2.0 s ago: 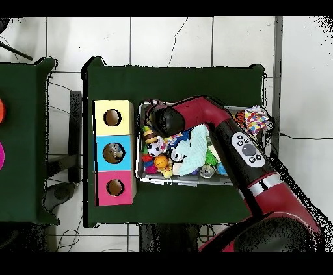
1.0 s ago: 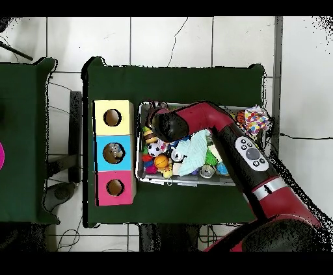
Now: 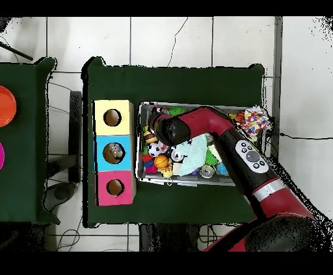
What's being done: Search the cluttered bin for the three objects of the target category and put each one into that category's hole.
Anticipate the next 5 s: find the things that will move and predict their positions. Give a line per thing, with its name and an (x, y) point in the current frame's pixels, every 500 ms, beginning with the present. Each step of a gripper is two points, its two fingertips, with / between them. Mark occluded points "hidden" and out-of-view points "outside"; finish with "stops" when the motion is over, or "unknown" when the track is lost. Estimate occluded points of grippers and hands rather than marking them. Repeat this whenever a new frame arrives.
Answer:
orange bowl: (3, 106) (4, 109) (4, 121) (2, 121) (1, 118) hidden hidden hidden hidden hidden hidden
gripper: (148, 121)/(151, 111) (147, 123)/(149, 114) (147, 124)/(150, 114) (148, 124)/(150, 114) (148, 124)/(150, 115) (150, 124)/(152, 115) (151, 124)/(154, 115) (151, 124)/(154, 115) (152, 122)/(153, 117) (152, 120)/(152, 120) (153, 120)/(153, 120)

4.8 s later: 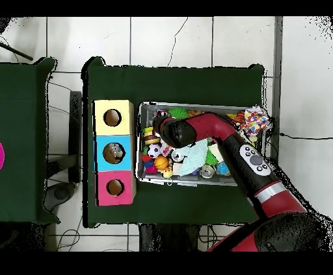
polka-dot cloth: (170, 139) (171, 139) (173, 139) (156, 140) (146, 140) (155, 140) (160, 140) (160, 140) (163, 141) (167, 142) (176, 143)
gripper: (152, 120)/(152, 120) (155, 118)/(155, 118) (153, 114)/(153, 114) (133, 117)/(133, 117) (124, 116)/(124, 116) (137, 116)/(137, 116) (141, 116)/(141, 116) (141, 118)/(141, 118) (145, 119)/(145, 119) (149, 118)/(149, 118) (159, 121)/(159, 121)

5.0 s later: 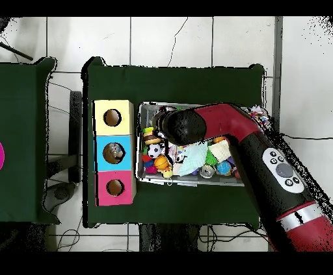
polka-dot cloth: (176, 143) (186, 144) (190, 144) (190, 145) (189, 154) (166, 158) stops
gripper: (159, 121)/(159, 121) (169, 124)/(169, 124) (171, 124)/(171, 124) (170, 125)/(170, 125) (168, 130)/(172, 120) (167, 131)/(171, 120) (164, 128)/(167, 118) (158, 123)/(161, 113) (157, 118)/(160, 108) (160, 115)/(163, 105) (160, 115)/(163, 105)

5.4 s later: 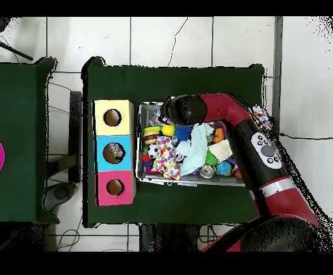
gripper: (160, 115)/(163, 105) (160, 115)/(163, 105) (161, 115)/(164, 106) (161, 117)/(164, 108) (161, 120)/(164, 111) (160, 121)/(163, 112) (157, 124)/(159, 114) (157, 124)/(159, 114) (157, 124)/(159, 114) (156, 124)/(158, 116) (155, 122)/(155, 122)

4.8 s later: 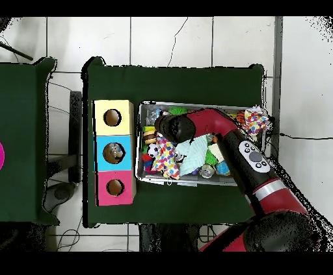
gripper: (156, 123)/(156, 123) (155, 122)/(155, 122) (156, 122)/(156, 122) (158, 116)/(158, 116) (157, 112)/(157, 112) (153, 116)/(153, 116) (153, 123)/(154, 117) (152, 126)/(154, 116) (150, 126)/(152, 116) (148, 125)/(150, 116) (148, 122)/(151, 113)

